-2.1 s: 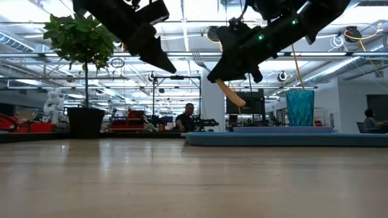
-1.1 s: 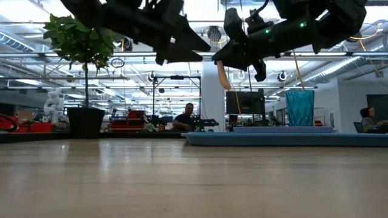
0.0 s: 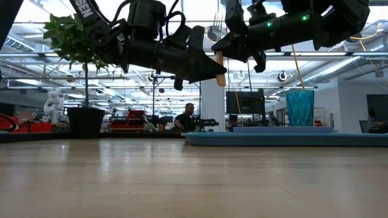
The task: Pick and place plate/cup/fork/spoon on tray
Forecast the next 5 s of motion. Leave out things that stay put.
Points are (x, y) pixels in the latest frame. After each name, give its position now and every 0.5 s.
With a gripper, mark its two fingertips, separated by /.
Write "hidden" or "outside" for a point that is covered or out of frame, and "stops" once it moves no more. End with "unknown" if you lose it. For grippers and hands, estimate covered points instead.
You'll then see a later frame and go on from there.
fork with wooden handle: (219, 51) (222, 42) (221, 39) (219, 38) (219, 41) (224, 49) (228, 59) (230, 59) (233, 60) (233, 60) (228, 59)
robot's left gripper: (225, 72)/(226, 70) (228, 68)/(229, 65) (228, 62)/(228, 59) (228, 63)/(228, 60) (226, 68)/(229, 60) (223, 77)/(227, 69) (213, 54)/(223, 48) (209, 55)/(221, 50) (218, 51)/(225, 46) (213, 40)/(223, 29) (212, 59)/(223, 51)
robot's right gripper: (213, 49)/(215, 51) (213, 36)/(216, 45) (221, 44)/(224, 51) (220, 50)/(220, 50) (221, 52)/(222, 53) (228, 59)/(228, 60) (234, 70)/(235, 70) (232, 69)/(233, 70) (236, 71)/(237, 71) (238, 71)/(239, 71) (233, 71)/(234, 71)

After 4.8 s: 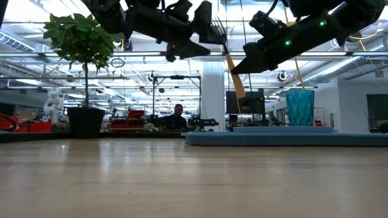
fork with wooden handle: (230, 59) (224, 58) (226, 58) (229, 58) (226, 58) (226, 58) (216, 64) (211, 62) (211, 60) (220, 53) (227, 35)
robot's left gripper: (212, 51)/(224, 42) (219, 57)/(226, 52) (228, 44)/(228, 44) (227, 52)/(227, 51) (229, 61)/(231, 57) (230, 49)/(230, 48) (218, 58)/(218, 58) (210, 58)/(210, 58) (211, 51)/(211, 51) (220, 44)/(220, 43) (225, 21)/(225, 21)
robot's right gripper: (234, 71)/(235, 71) (229, 71)/(229, 71) (229, 70)/(229, 70) (228, 69)/(228, 69) (224, 71)/(224, 71) (224, 67)/(225, 68) (235, 67)/(236, 69) (228, 68)/(232, 72) (219, 78)/(224, 80) (218, 75)/(218, 81) (227, 55)/(221, 64)

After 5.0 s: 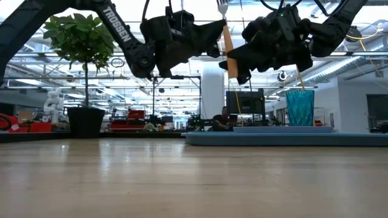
fork with wooden handle: (227, 35) (226, 35) (221, 41) (232, 41) (246, 57) (249, 51) stops
robot's left gripper: (225, 21)/(225, 21) (220, 22)/(220, 22) (214, 38)/(209, 35) (226, 40)/(223, 35) (242, 56)/(245, 51) (247, 58)/(251, 54) (247, 54)/(252, 50) (250, 51)/(252, 50) (251, 54)/(254, 51) stops
robot's right gripper: (227, 55)/(221, 64) (228, 56)/(225, 59) (226, 62)/(225, 65) (235, 62)/(235, 64) (245, 76)/(247, 77) (246, 71)/(248, 72) stops

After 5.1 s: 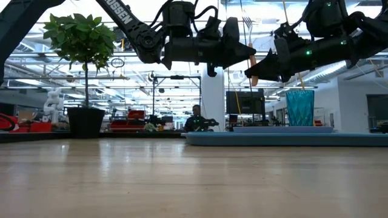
fork with wooden handle: (251, 49) (244, 54) (228, 88) (224, 96) (224, 87) (226, 118) (227, 132) hidden hidden hidden hidden
robot's left gripper: (253, 53)/(255, 51) (247, 45)/(249, 43) (229, 87)/(232, 85) (223, 99)/(226, 97) (222, 88)/(226, 86) (224, 116)/(227, 114) (226, 134)/(230, 132) (219, 137)/(224, 134) (218, 135)/(223, 133) (220, 142)/(225, 140) (221, 139)/(226, 136)
robot's right gripper: (245, 72)/(247, 75) (248, 56)/(251, 62) (257, 55)/(260, 60) (258, 50)/(262, 55) (258, 28)/(258, 38) (258, 23)/(259, 32) stops

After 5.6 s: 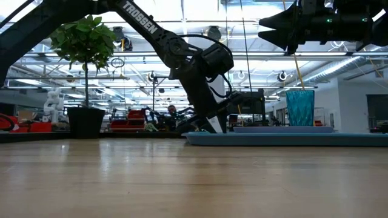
robot's left gripper: (222, 139)/(227, 136) (221, 139)/(227, 136) (219, 136)/(230, 130) (218, 111)/(223, 110) (211, 126)/(211, 126) (213, 135)/(213, 135) (219, 136)/(219, 136) (222, 138)/(222, 138) (225, 137)/(225, 137) (220, 121)/(221, 122) (214, 110)/(214, 111)
robot's right gripper: (259, 22)/(258, 33) (259, 22)/(258, 33) (258, 24)/(258, 35) (261, 22)/(257, 34) (262, 35)/(258, 43) (263, 43)/(259, 51) (261, 45)/(259, 52) (261, 45)/(259, 52) (261, 46)/(259, 52) (261, 48)/(260, 53) (260, 51)/(260, 54)

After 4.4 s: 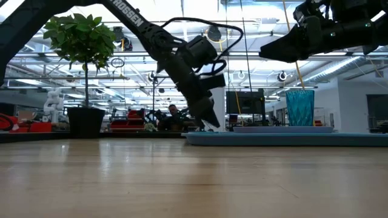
robot's left gripper: (219, 126)/(219, 126) (215, 114)/(215, 115) (215, 109)/(215, 109) (196, 103)/(197, 103) (172, 76)/(172, 76) (166, 70)/(166, 70) (168, 60)/(168, 59) (169, 59)/(168, 59) (169, 59)/(168, 59) (169, 59)/(168, 59) (159, 85)/(159, 86)
robot's right gripper: (261, 48)/(259, 53) (260, 50)/(260, 54) (259, 55)/(264, 59) (247, 80)/(253, 82) (225, 100)/(236, 100) (225, 130)/(240, 128) (228, 132)/(239, 132) (232, 134)/(235, 135) (232, 129)/(232, 129) (211, 118)/(211, 118) (199, 114)/(199, 114)

